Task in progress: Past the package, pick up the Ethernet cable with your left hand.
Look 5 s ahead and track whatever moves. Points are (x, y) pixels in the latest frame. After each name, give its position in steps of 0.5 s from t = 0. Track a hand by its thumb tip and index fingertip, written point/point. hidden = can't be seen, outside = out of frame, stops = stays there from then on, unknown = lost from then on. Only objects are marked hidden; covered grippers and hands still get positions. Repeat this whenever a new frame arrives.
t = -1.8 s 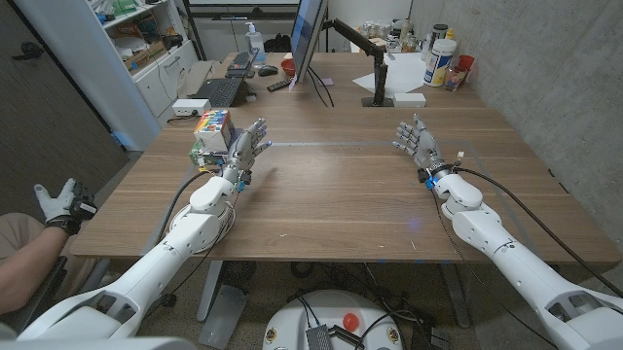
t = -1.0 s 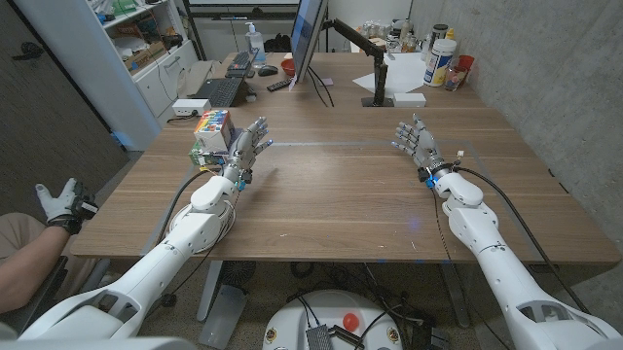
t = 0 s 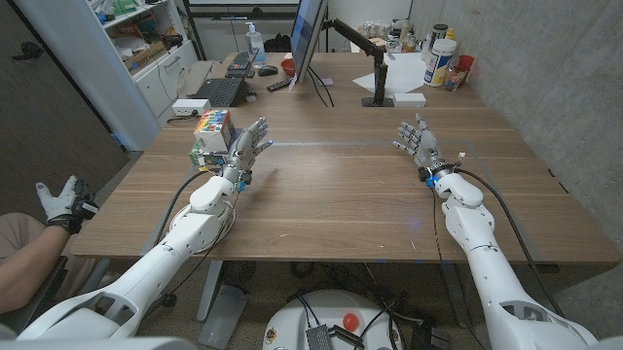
left robot hand: (261, 119)/(265, 120) (261, 119)/(265, 120) (260, 120)/(264, 121) (259, 121)/(263, 121) (259, 121)/(263, 121) (259, 122)/(263, 122) (259, 123)/(263, 122) (258, 126)/(262, 124) (259, 132)/(263, 129) (260, 140)/(265, 135) (261, 145)/(265, 138)

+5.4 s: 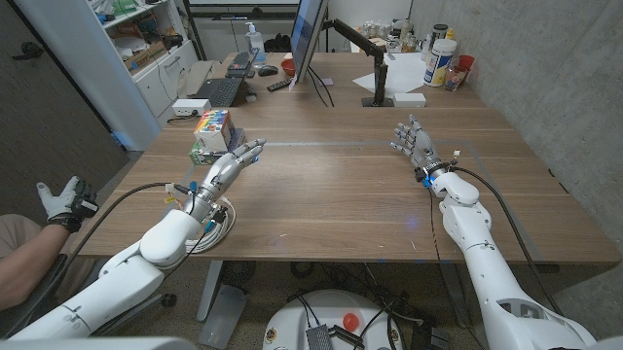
left robot hand: (262, 148)/(266, 140) (263, 153)/(266, 145) (267, 164)/(266, 149) (270, 178)/(264, 151) (267, 180)/(261, 153) (265, 183)/(259, 155) (264, 186)/(258, 158) (264, 190)/(258, 162) (264, 194)/(258, 165) (264, 197)/(258, 169) (263, 201)/(258, 172)

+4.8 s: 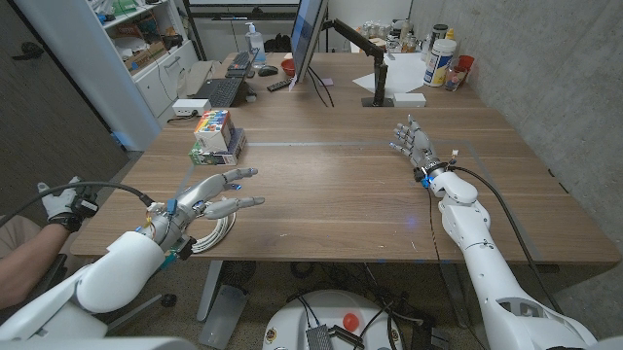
left robot hand: (264, 200)/(258, 171) (263, 202)/(258, 173) (262, 205)/(257, 175) (260, 209)/(256, 179) (257, 212)/(255, 184) (255, 215)/(253, 189) (253, 219)/(251, 193) (247, 226)/(245, 201) (242, 233)/(238, 209) (234, 236)/(231, 213) (226, 240)/(222, 217)

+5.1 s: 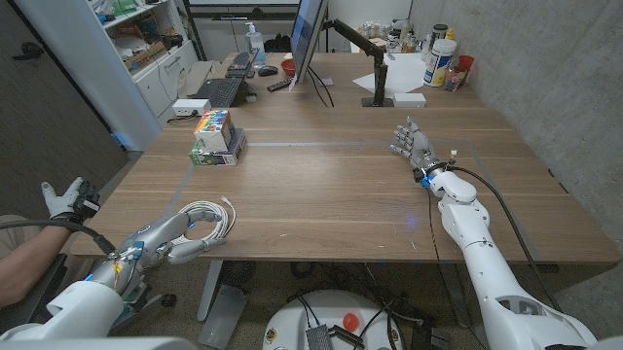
left robot hand: (225, 241)/(220, 218) (217, 246)/(213, 219) (212, 252)/(209, 224) (207, 257)/(204, 228) (202, 260)/(200, 232) (198, 262)/(195, 234) (195, 262)/(192, 234) (195, 261)/(191, 234) (193, 260)/(188, 234) (192, 257)/(186, 233) (192, 253)/(186, 230)

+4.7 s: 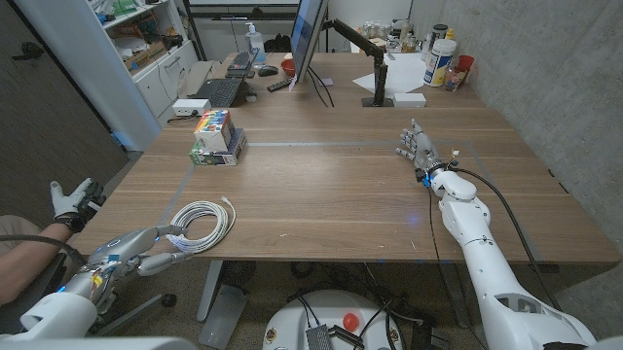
left robot hand: (192, 255)/(186, 231) (193, 251)/(187, 229) (194, 248)/(187, 226) (195, 243)/(189, 223) (198, 238)/(193, 219) (200, 236)/(198, 217) (205, 234)/(203, 216) (210, 233)/(208, 216) (210, 237)/(209, 220) (209, 240)/(209, 224) (210, 242)/(209, 226)

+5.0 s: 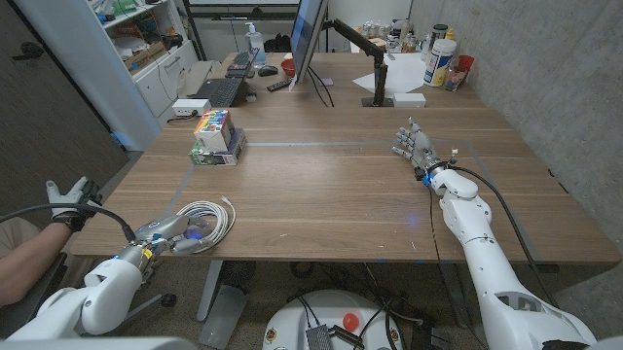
left robot hand: (210, 242)/(209, 226) (211, 242)/(210, 226) (211, 242)/(210, 227) (212, 243)/(211, 227) (213, 244)/(212, 228) (214, 247)/(213, 229) (215, 250)/(214, 231) (214, 252)/(214, 234) (210, 250)/(210, 235) (204, 251)/(207, 237) (202, 252)/(205, 238)

